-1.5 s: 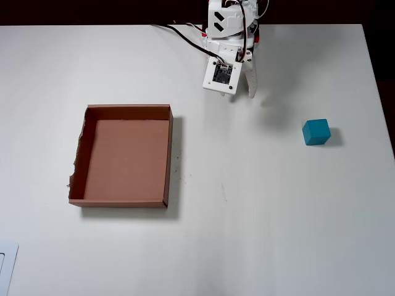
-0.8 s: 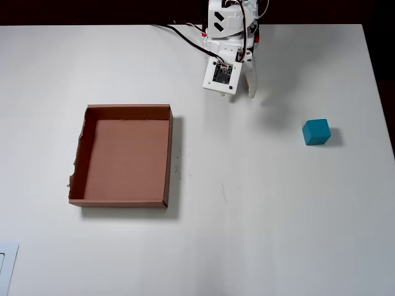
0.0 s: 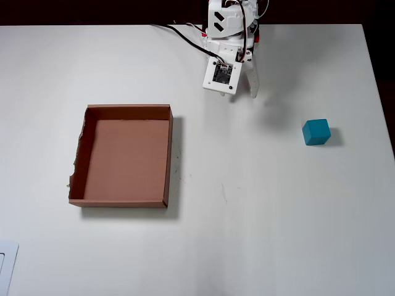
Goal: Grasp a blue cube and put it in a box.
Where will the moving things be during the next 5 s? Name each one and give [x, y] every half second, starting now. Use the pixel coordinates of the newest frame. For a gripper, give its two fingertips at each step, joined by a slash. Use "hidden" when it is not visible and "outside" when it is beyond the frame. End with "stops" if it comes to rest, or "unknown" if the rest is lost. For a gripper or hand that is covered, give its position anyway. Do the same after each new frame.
white robot gripper: [223, 95]/[254, 97] [237, 86]/[270, 87] [251, 78]/[287, 77] [282, 90]/[320, 87] [299, 105]/[335, 100] [302, 117]/[337, 112] [303, 126]/[335, 121] [305, 134]/[335, 128] [308, 136]/[335, 129] [306, 135]/[330, 129] [305, 134]/[329, 129]

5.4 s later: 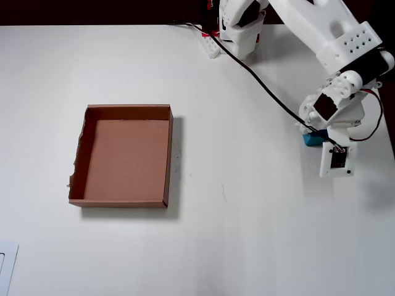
blue cube: [316, 133] hidden hidden [143, 133] [130, 136] [128, 140] stops
white robot gripper: [305, 134]/[329, 129] [288, 133]/[315, 134] [213, 131]/[232, 138] [138, 128]/[149, 143] [126, 131]/[135, 147] [124, 135]/[131, 151] [123, 134]/[129, 151] [122, 133]/[130, 153] [122, 133]/[135, 159] [124, 122]/[144, 149] [139, 96]/[158, 123]

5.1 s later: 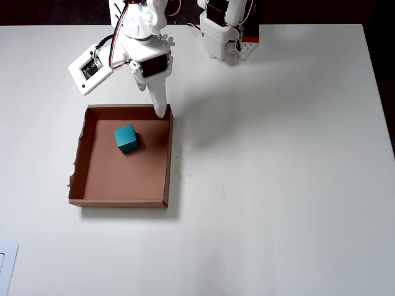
white robot gripper: [143, 90]/[161, 117] [147, 78]/[173, 101] [161, 68]/[194, 86] [182, 70]/[217, 82] [202, 81]/[234, 87] [216, 92]/[241, 95] [219, 96]/[242, 98] [220, 97]/[245, 99] stops

